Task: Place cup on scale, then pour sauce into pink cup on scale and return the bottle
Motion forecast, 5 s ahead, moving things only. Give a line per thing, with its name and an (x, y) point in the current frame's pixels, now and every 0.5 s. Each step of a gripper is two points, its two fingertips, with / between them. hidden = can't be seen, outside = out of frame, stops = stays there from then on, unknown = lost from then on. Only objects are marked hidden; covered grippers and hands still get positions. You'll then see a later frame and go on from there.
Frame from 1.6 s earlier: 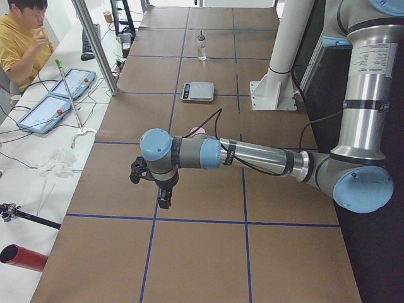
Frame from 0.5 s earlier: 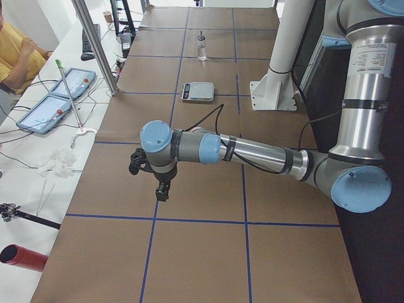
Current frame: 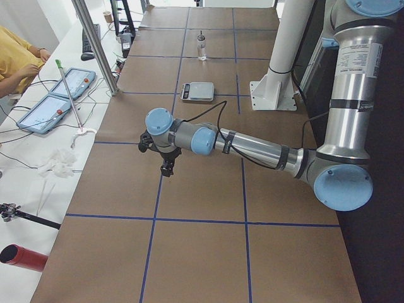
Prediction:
pink cup: hidden hidden hidden (198, 138) (198, 137) (198, 131) (198, 112) (199, 93) (199, 82) stops
robot's left gripper: (172, 171)/(180, 153) (184, 149)/(188, 133) (193, 146)/(196, 132) (196, 145)/(200, 133) (198, 144)/(199, 139) (197, 138)/(197, 138) (190, 110)/(190, 110) (200, 87)/(200, 86) (200, 84)/(200, 84) (201, 87)/(200, 84) (202, 82)/(202, 78)

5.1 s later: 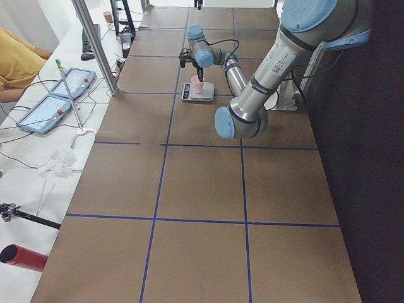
robot's right gripper: (201, 11)/(197, 8) (203, 19)/(200, 17) (205, 23)/(202, 21) (206, 25)/(203, 21) (209, 31)/(206, 26) (213, 38)/(210, 32) (211, 44)/(210, 38) (210, 48)/(210, 42) (208, 51)/(208, 44) stops

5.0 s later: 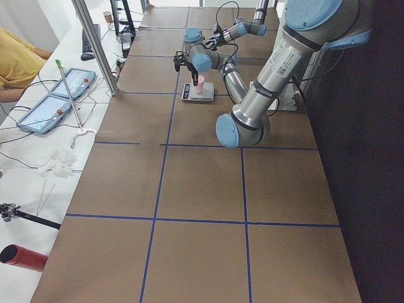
clear glass sauce bottle: (201, 47) (201, 47) (201, 47) (201, 47) hidden hidden hidden hidden hidden (199, 53) (198, 55)
robot's left gripper: (196, 86)/(196, 82) (196, 86)/(196, 82) (196, 87)/(196, 83) (196, 87)/(196, 83) (196, 87)/(196, 83) (196, 87)/(195, 83) (196, 86)/(196, 82) (193, 89)/(193, 85) (182, 98)/(182, 93) (175, 106)/(176, 101) (170, 114)/(172, 110)
robot's right gripper: (205, 53)/(206, 45) (205, 53)/(206, 46) (204, 54)/(205, 47) (203, 53)/(204, 46) (201, 54)/(202, 46) (198, 52)/(199, 47) (196, 51)/(197, 45) (196, 51)/(196, 45) (197, 57)/(197, 48) (199, 61)/(198, 51) (198, 63)/(196, 53)

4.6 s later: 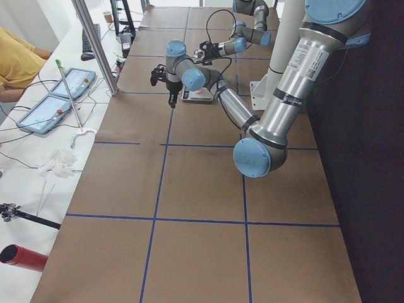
robot's left gripper: (174, 107)/(175, 102) (170, 116)/(172, 112) stops
robot's right gripper: (199, 61)/(197, 52) (198, 63)/(196, 53) (196, 64)/(193, 54) (195, 62)/(192, 53) (193, 60)/(191, 52) (192, 58)/(189, 50) (190, 56)/(188, 48) (190, 53)/(187, 45) (191, 48)/(188, 39) (194, 52)/(192, 41) (195, 57)/(195, 47)

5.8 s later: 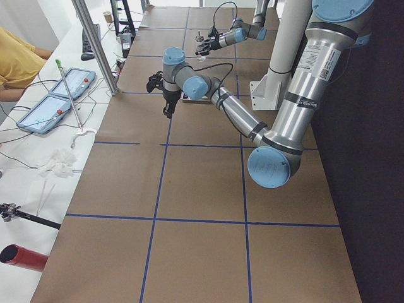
robot's left gripper: (169, 118)/(172, 113) (169, 118)/(172, 113) (169, 118)/(173, 113) (169, 118)/(172, 112) (169, 118)/(172, 112) (169, 118)/(173, 112) (169, 117)/(173, 112) (170, 117)/(173, 111) (170, 117)/(173, 111) (167, 120)/(170, 114) (157, 133)/(161, 127)
robot's right gripper: (197, 54)/(199, 48) (199, 52)/(201, 47) (199, 53)/(202, 48) (199, 54)/(201, 49) (199, 54)/(202, 49) (201, 54)/(203, 47) (207, 53)/(209, 45) (212, 52)/(213, 44) (214, 46)/(215, 39) (213, 44)/(214, 37) (207, 38)/(208, 31)

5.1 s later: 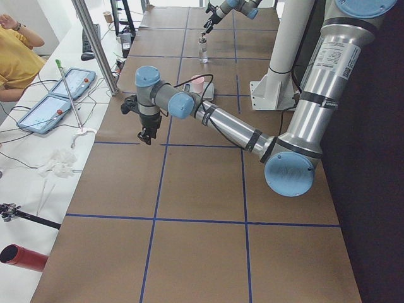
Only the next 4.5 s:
robot's left gripper: (152, 139)/(157, 134) (135, 172)/(141, 165) (135, 195)/(142, 186) (132, 204)/(144, 185) (128, 203)/(139, 182) (142, 206)/(152, 185) (161, 216)/(169, 194) (163, 216)/(171, 194) (162, 215)/(171, 193) (163, 210)/(172, 188)
robot's right gripper: (206, 36)/(207, 29) (199, 27)/(200, 21) (195, 13)/(196, 7) (199, 3)/outside (201, 2)/outside (196, 6)/(196, 1) stops

